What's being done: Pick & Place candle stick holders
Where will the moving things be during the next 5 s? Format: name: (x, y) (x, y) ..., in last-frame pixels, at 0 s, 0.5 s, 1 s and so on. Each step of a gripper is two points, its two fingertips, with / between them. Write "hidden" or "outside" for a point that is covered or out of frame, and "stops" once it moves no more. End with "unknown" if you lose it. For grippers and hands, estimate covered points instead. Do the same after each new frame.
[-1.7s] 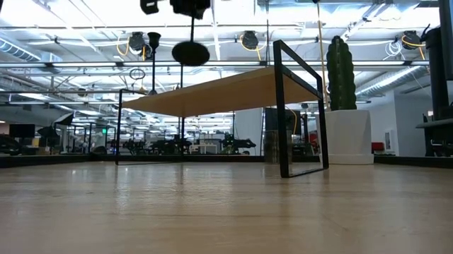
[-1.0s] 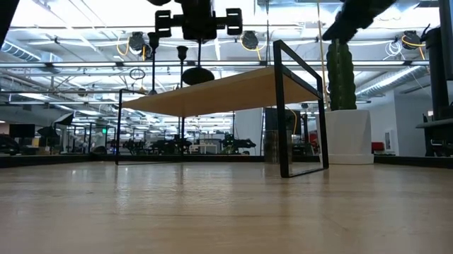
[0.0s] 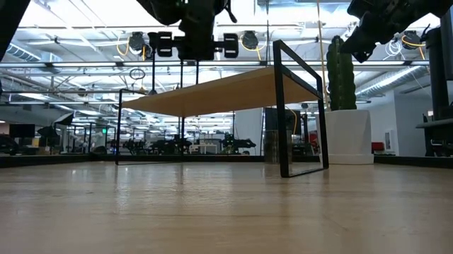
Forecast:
robot's left gripper: (198, 58)/(198, 58) (196, 61)/(196, 61) (195, 60)/(199, 60) (191, 59)/(204, 60) (192, 54)/(211, 56) (195, 49)/(215, 54) (197, 46)/(216, 53) (192, 33)/(212, 39) (188, 23)/(208, 27) (180, 1)/(201, 1) outside

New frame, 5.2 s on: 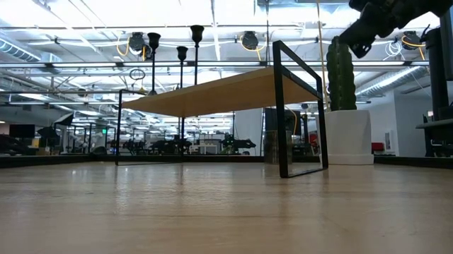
black candlestick holder: (196, 61) (196, 61) (196, 61) (196, 61) (196, 61) (196, 61) (196, 61) (196, 61) (194, 62) (189, 63) (185, 64)
robot's left gripper: outside outside outside outside (230, 35)/(231, 35) (233, 68)/(233, 68) (223, 86)/(223, 85) (219, 90)/(219, 90) (212, 94)/(212, 94) (206, 96)/(206, 96) (201, 97)/(201, 97)

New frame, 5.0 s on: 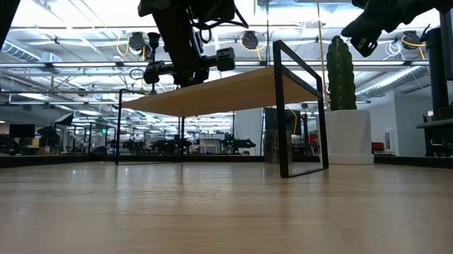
robot's left gripper: (201, 97)/(201, 97) (203, 91)/(204, 91) (214, 66)/(219, 64) (206, 41)/(207, 40) (33, 47)/(34, 47) outside outside outside outside outside outside
robot's right gripper: (341, 33)/(341, 33) (341, 33)/(341, 33) (341, 32)/(341, 32) (341, 32)/(341, 32) (341, 33)/(341, 33) (340, 33)/(340, 33) (336, 28)/(336, 28) (336, 28)/(336, 28) (335, 30)/(335, 30) (332, 36)/(332, 36) (331, 38)/(331, 38)

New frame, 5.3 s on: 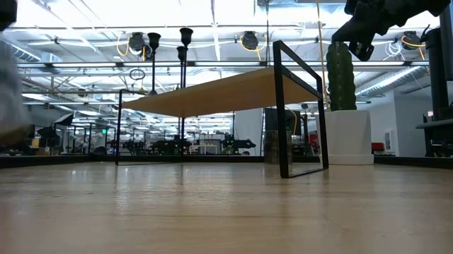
large silver cylindrical candle holder: (3, 93) (130, 6) (222, 14) (223, 28) (224, 42) (224, 56) (224, 57) (221, 58) stops
robot's left gripper: outside (95, 5)/(95, 5) (192, 11)/(192, 11) (207, 37)/(207, 37) (200, 47)/(200, 47) (201, 52)/(201, 52) (201, 54)/(201, 54) (198, 54)/(206, 52) (202, 10)/(209, 5) outside (131, 9)/(138, 5)
robot's right gripper: (331, 37)/(331, 37) (329, 55)/(329, 55) (320, 47)/(320, 47) (315, 44)/(315, 44) (310, 53)/(310, 53) (310, 53)/(310, 53) (310, 53)/(310, 53) (310, 53)/(310, 53) (308, 49)/(308, 49) (297, 71)/(297, 71) (281, 86)/(281, 86)

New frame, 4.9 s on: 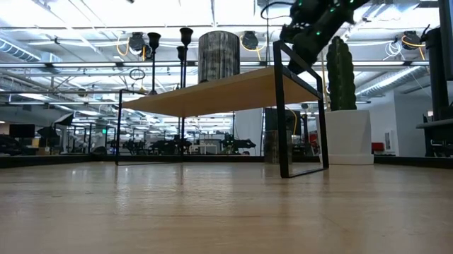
small silver cylindrical candle holder: (278, 147) (278, 147) (278, 147) (278, 147) (278, 147) (278, 147) (280, 141) (282, 132) (285, 123) (280, 102) (274, 78)
robot's left gripper: (138, 1)/outside (114, 41)/(120, 36) (109, 64)/(115, 58) stops
robot's right gripper: (282, 81)/(282, 81) (280, 106)/(280, 106) (293, 114)/(291, 112) (282, 104)/(280, 100) (285, 110)/(282, 108) (289, 125)/(285, 122) (288, 138)/(284, 134) (285, 137)/(285, 137) (287, 121)/(287, 121) (280, 79)/(280, 79) (282, 42)/(282, 42)

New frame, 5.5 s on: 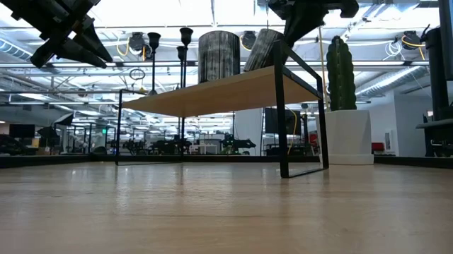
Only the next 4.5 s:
small silver cylindrical candle holder: (268, 55) (262, 58) (257, 61) (256, 66) stops
robot's left gripper: (109, 66)/(114, 62) (109, 66)/(113, 62) (109, 66)/(113, 62) (109, 66)/(113, 62) (109, 66)/(113, 62) (109, 66)/(113, 62) (109, 67)/(113, 63) (109, 66)/(113, 62) (108, 69)/(111, 65) (123, 50)/(124, 44)
robot's right gripper: (283, 45)/(283, 45) (270, 51)/(270, 51) (267, 52)/(267, 52) (258, 48)/(254, 48) (248, 39)/(245, 38) (261, 6)/(259, 6) (326, 24)/(325, 24) (380, 14)/(380, 14) outside outside

